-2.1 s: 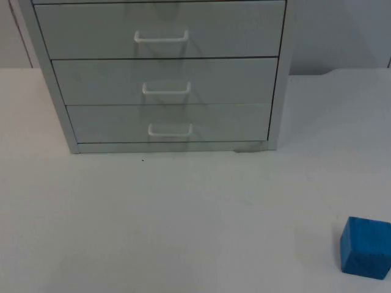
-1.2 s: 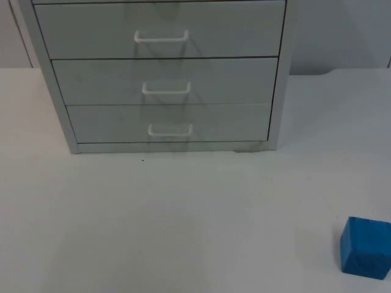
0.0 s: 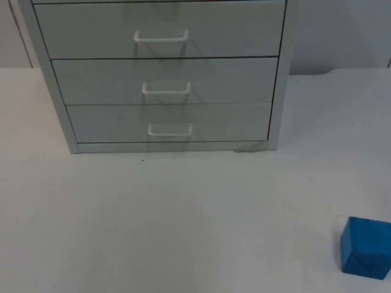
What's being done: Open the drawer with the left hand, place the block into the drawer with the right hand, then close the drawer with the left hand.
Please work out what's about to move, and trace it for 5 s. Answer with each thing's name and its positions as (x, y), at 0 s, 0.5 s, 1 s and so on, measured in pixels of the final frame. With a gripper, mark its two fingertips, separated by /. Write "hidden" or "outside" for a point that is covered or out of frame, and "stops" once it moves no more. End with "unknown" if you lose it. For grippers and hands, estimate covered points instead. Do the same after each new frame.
grey drawer with white handle: (169, 123) (169, 123) (169, 123) (169, 123) (169, 123) (169, 123) (169, 123) (169, 123) (168, 129) (167, 154) (166, 169)
robot's left gripper: outside outside (59, 72)/(92, 94) (123, 132)/(135, 172) (147, 139)/(148, 177) (164, 129)/(166, 164) (176, 134)/(174, 168) (168, 136)/(168, 168) (167, 145)/(167, 148) (159, 216)/(159, 219) (162, 238)/(162, 242)

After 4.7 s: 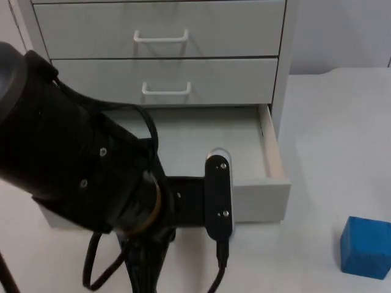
robot's left gripper: (161, 228)/(161, 232) (162, 238)/(162, 245) (162, 199)/(170, 248) (130, 117)/(156, 169) (26, 51)/(72, 93) outside outside outside outside outside outside
robot's right gripper: outside outside outside outside outside outside outside outside outside outside (344, 235)/outside

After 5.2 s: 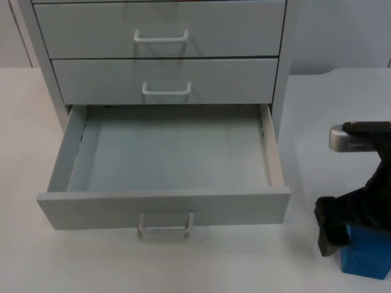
blue block: (367, 248) (365, 245) (387, 166) (334, 152) (280, 137) (236, 145) (219, 166) (213, 174) stops
robot's right gripper: (335, 247)/outside (345, 249)/(380, 247) (389, 161)/outside (386, 128)/outside (274, 130)/(307, 123) (215, 144)/(243, 138) (203, 164)/(230, 157) (202, 156)/(236, 148) (258, 92)/(300, 85) (308, 139)/(350, 128) (329, 139)/(372, 129)

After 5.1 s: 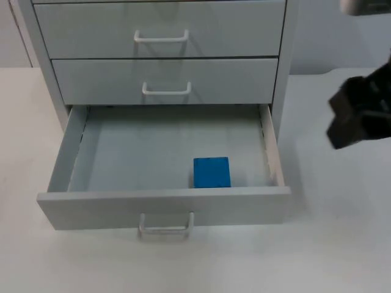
grey drawer with white handle: (166, 167) (166, 167) (166, 167) (166, 167) (166, 167) (166, 167) (166, 167) (166, 167) (166, 167) (166, 165) (166, 159)
blue block: (212, 175) (212, 175) (212, 175) (212, 175) (212, 175) (212, 175) (212, 175) hidden hidden hidden (208, 162)
robot's left gripper: outside outside outside outside outside outside (44, 130)/(44, 130) (113, 168)/(113, 168) (149, 205)/(149, 205) (164, 218)/(164, 218) (175, 204)/(175, 204)
robot's right gripper: (346, 137)/(390, 128) outside outside outside outside outside outside outside outside stops

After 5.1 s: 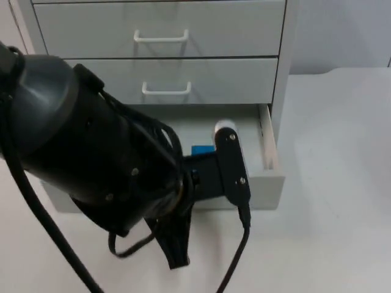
grey drawer with white handle: (166, 158) (168, 137) (168, 128) (169, 125) stops
robot's left gripper: (176, 196)/(176, 196) (164, 151)/(164, 151) (159, 134)/(159, 134) (159, 129)/(159, 129) (156, 123)/(156, 123) (176, 157)/(176, 157) (175, 136)/(175, 136) (80, 41)/(80, 41) outside outside outside

